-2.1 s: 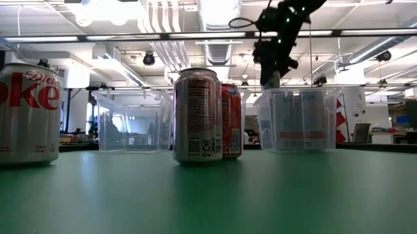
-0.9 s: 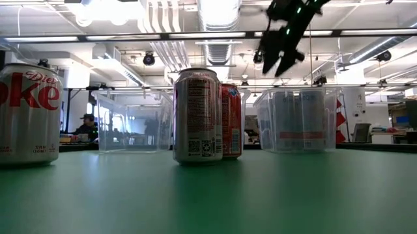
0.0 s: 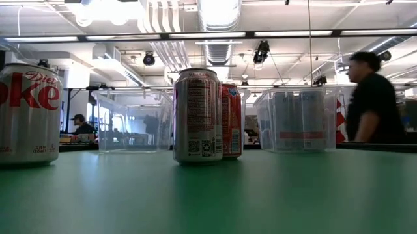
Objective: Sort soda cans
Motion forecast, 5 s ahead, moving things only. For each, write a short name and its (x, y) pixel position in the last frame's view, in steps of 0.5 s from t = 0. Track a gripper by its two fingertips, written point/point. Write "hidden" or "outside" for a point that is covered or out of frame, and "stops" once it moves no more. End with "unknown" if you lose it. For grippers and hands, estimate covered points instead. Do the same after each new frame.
silver Diet Coke can: (198, 116) (198, 116) (198, 116) (198, 116) (199, 116) (200, 93) (197, 32) (221, 91) (220, 116) (220, 127) (220, 127)
right gripper: outside (257, 39)/(263, 39) (197, 49)/(205, 50) (191, 74)/(205, 78) (193, 92)/(207, 92) (193, 76)/(208, 76) (193, 16)/(207, 21) (214, 82)/(225, 81) (214, 105)/(226, 105) (215, 108)/(227, 108) (217, 80)/(228, 83)

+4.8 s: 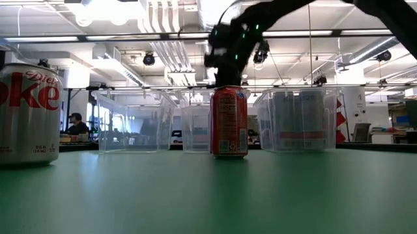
silver Diet Coke can: (25, 115) (25, 115) (30, 115) (63, 117) (96, 118) (130, 134) (162, 140) (188, 140) (202, 140) (199, 135) (188, 69)
orange soda can: (229, 122) (229, 122) (229, 122) (229, 122) (229, 122) (229, 122) (229, 122) (242, 123) (253, 123) (257, 123) (257, 123)
left gripper: outside (49, 11)/(55, 5) (17, 45)/(63, 26) (49, 73)/(83, 61) (81, 100)/(104, 97) (120, 123)/(129, 115) (153, 131)/(156, 125) (186, 134)/(179, 129) (221, 143)/(210, 138) (225, 151)/(215, 143) (210, 83)/(203, 81)
right gripper: (216, 99)/(229, 99) (220, 40)/(227, 49) (225, 12)/(230, 27) (224, 13)/(230, 27) (223, 13)/(229, 27) (225, 10)/(230, 26) (228, 10)/(232, 27) (244, 8)/(245, 29) (261, 3)/(260, 20) outside outside

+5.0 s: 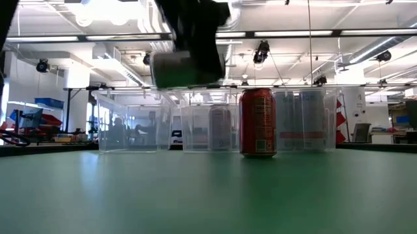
silver Diet Coke can: (188, 69) (182, 11) (184, 12) (186, 12) (189, 11) (205, 36) (213, 69) (215, 85) (217, 102) (219, 119) hidden
left gripper: (210, 83)/(203, 81) (198, 9)/(190, 18) (199, 10)/(192, 19) (200, 10)/(192, 19) (191, 8)/(184, 17) (154, 14)/(157, 15) (131, 13)/(139, 10) (134, 9)/(143, 6) (135, 4)/(144, 4) (131, 2)/(140, 4) (130, 1)/(139, 3)
right gripper: outside outside (214, 0)/(214, 12) (204, 0)/(204, 18) (199, 0)/(198, 21) (204, 25)/(215, 40) (206, 59)/(224, 66) (207, 78)/(224, 81) (210, 95)/(227, 96) (212, 110)/(228, 109) (212, 114)/(229, 113)

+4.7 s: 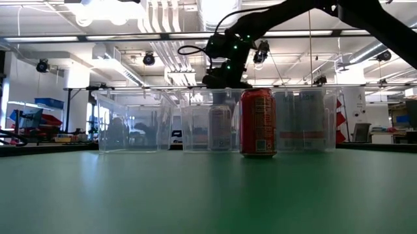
left gripper: (130, 1)/(139, 3) (130, 1)/(139, 3) (129, 1)/(138, 2) (124, 1)/(133, 3) (112, 2)/(121, 5) outside outside outside outside outside outside
right gripper: (212, 114)/(229, 113) (212, 113)/(229, 113) (210, 109)/(227, 109) (199, 84)/(214, 86) (177, 40)/(192, 49) outside outside outside outside outside outside

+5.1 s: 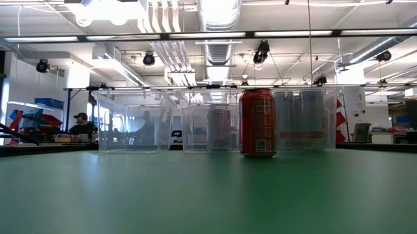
silver Diet Coke can: hidden hidden hidden hidden hidden (167, 90) (164, 106) (165, 116) (171, 118) (173, 105) (176, 92)
left gripper: outside outside outside outside outside (157, 86)/(171, 83) (153, 101)/(169, 98) (148, 95)/(164, 96) (145, 67)/(159, 75) (156, 70)/(168, 74) (168, 72)/(177, 73)
right gripper: outside outside outside outside outside outside outside outside (220, 21)/(225, 23) (227, 17)/(232, 18) (234, 12)/(238, 13)

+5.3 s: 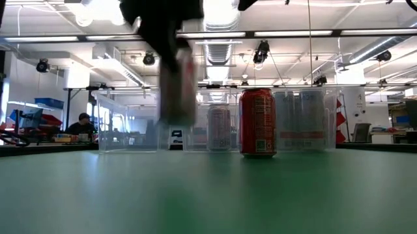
silver Diet Coke can: (178, 84) (199, 51) (197, 84) (199, 98) (201, 124) (204, 129) stops
left gripper: (175, 74)/(182, 73) (201, 44)/(192, 47) (202, 76)/(192, 75) (205, 90)/(194, 90) (208, 115)/(196, 114) (205, 112)/(194, 108) (216, 102)/(205, 104) (224, 42)/(214, 53) (218, 0)/(223, 16) (236, 14)/(223, 35) (238, 14)/(224, 36)
right gripper: (238, 9)/(242, 10) (255, 5)/(259, 6) outside outside outside outside outside (271, 2)/(275, 17) (339, 25)/(343, 23) (396, 51)/(401, 45) (416, 66)/(416, 62)

